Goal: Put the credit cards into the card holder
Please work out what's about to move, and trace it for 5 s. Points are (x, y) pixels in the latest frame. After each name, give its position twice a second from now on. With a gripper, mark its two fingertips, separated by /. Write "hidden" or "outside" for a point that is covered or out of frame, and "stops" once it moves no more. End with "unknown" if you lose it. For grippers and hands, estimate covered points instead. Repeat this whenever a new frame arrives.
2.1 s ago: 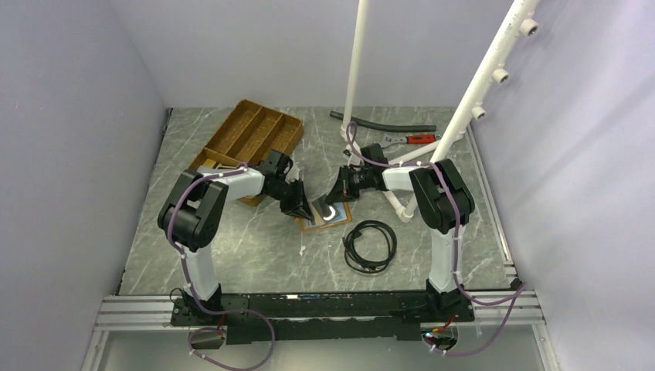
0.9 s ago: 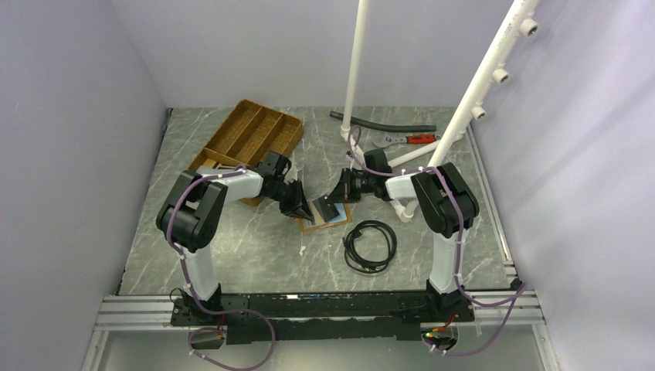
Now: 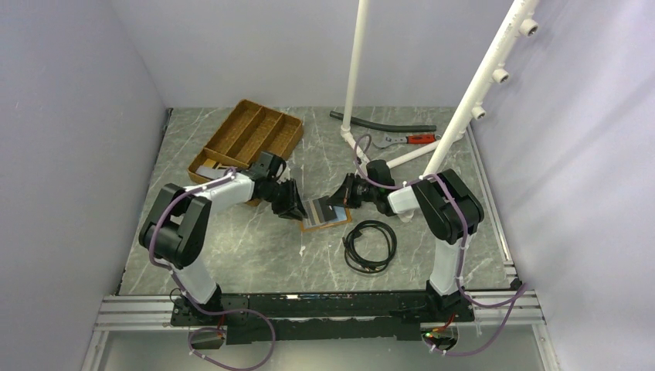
robot's left gripper: (302, 218)/(307, 216) (303, 222)/(303, 222) (305, 222)/(305, 222) (306, 222)/(306, 222) (306, 222)/(306, 222) (305, 222)/(305, 222) (304, 222)/(305, 222) (293, 218)/(311, 215) (236, 172)/(262, 167) (231, 180)/(256, 179) (238, 182)/(249, 181)
robot's right gripper: (327, 202)/(327, 202) (322, 203)/(323, 203) (324, 207)/(327, 207) (316, 210)/(324, 209) (311, 210)/(320, 207) (310, 213)/(319, 208) (309, 217)/(319, 211) (318, 215)/(331, 211) (316, 214)/(327, 209) (318, 212)/(330, 207) (315, 196)/(327, 191)

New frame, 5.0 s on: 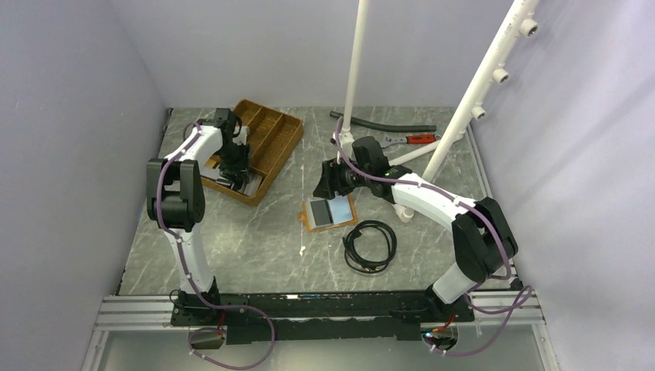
silver card with black stripe: (226, 179) (227, 180) (227, 180) (227, 180) (227, 180) (227, 180) (226, 179) (228, 178) (233, 180) (236, 182) (239, 184)
robot's left gripper: (238, 182)/(249, 181) (241, 180)/(249, 179) (241, 180)/(250, 177) (242, 182)/(254, 178) (241, 183)/(257, 177) (238, 183)/(258, 178) (239, 182)/(261, 178) (249, 169)/(261, 169) (253, 183)/(261, 185) (249, 186)/(257, 188) (249, 187)/(253, 189)
robot's right gripper: (314, 194)/(325, 188) (277, 181)/(288, 181) (261, 171)/(272, 174) (262, 172)/(272, 174) (262, 172)/(272, 175) (262, 173)/(272, 175) (264, 176)/(275, 179) (271, 183)/(282, 186) (282, 182)/(292, 184) stops

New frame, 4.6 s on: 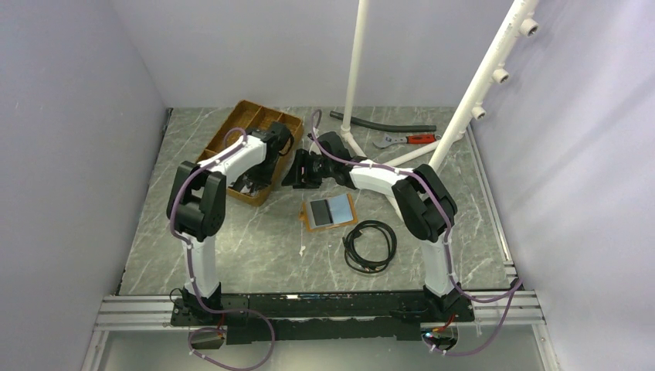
silver card with black stripe: (236, 182) (240, 184) (241, 184) (238, 181) (235, 177) (252, 157) (312, 185) (320, 206) (322, 211) (323, 210) (327, 209)
robot's left gripper: (249, 187)/(256, 189) (248, 187)/(254, 189) (249, 186)/(249, 186) (246, 180)/(246, 180) (234, 165)/(234, 165) (241, 146)/(241, 146) (306, 188)/(306, 188) (318, 209)/(318, 209) (318, 215)/(318, 215) (319, 211)/(319, 211) (323, 212)/(323, 212)
robot's right gripper: (283, 183)/(293, 185) (283, 182)/(293, 184) (284, 183)/(294, 185) (286, 182)/(295, 184) (287, 182)/(297, 183) (293, 183)/(303, 183) (349, 208)/(354, 207) (354, 211)/(356, 211) (353, 211)/(355, 211) stops

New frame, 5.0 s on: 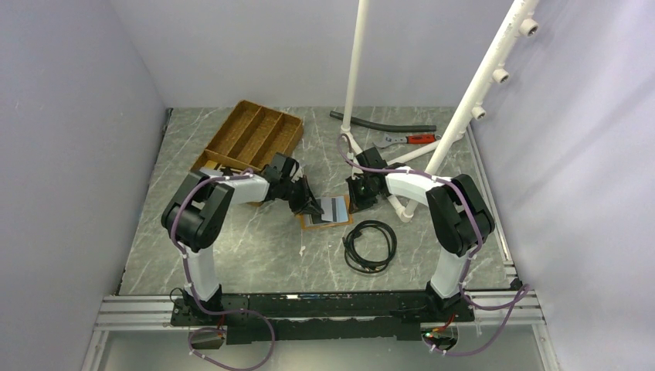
orange card holder: (325, 212) (322, 213) (322, 214) (322, 214) (322, 214) (317, 214) (314, 214) stops
robot's left gripper: (323, 212)/(323, 212) (328, 215)/(329, 215) (325, 219)/(335, 216) (292, 210)/(318, 207) (289, 223)/(305, 222) (299, 223)/(307, 222) (291, 228)/(307, 226) (277, 219)/(291, 214) (288, 212)/(302, 208) (286, 220)/(300, 216) (284, 222)/(301, 221)
robot's right gripper: (349, 212)/(350, 212) (346, 214)/(346, 214) (347, 214)/(347, 214) (342, 214)/(353, 212) (332, 206)/(347, 207) (324, 205)/(337, 208) (309, 212)/(320, 213) (303, 213)/(310, 214) (307, 219)/(307, 219) stops

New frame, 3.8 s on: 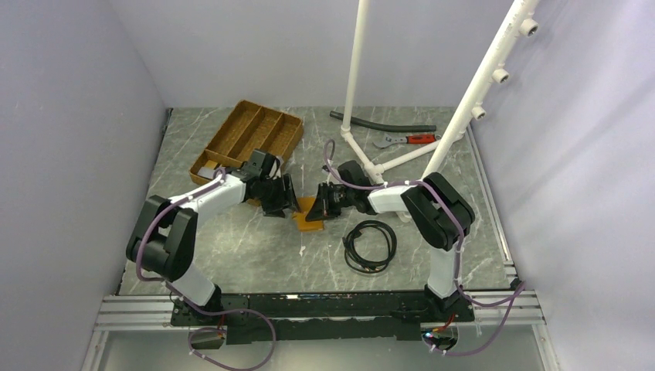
robot's left gripper: (286, 215)/(300, 210) (288, 214)/(304, 210) (282, 222)/(301, 220) (274, 215)/(293, 212) (279, 210)/(297, 206) (286, 209)/(300, 207) (291, 210)/(297, 209) (294, 209)/(294, 209) (300, 208)/(300, 208) stops

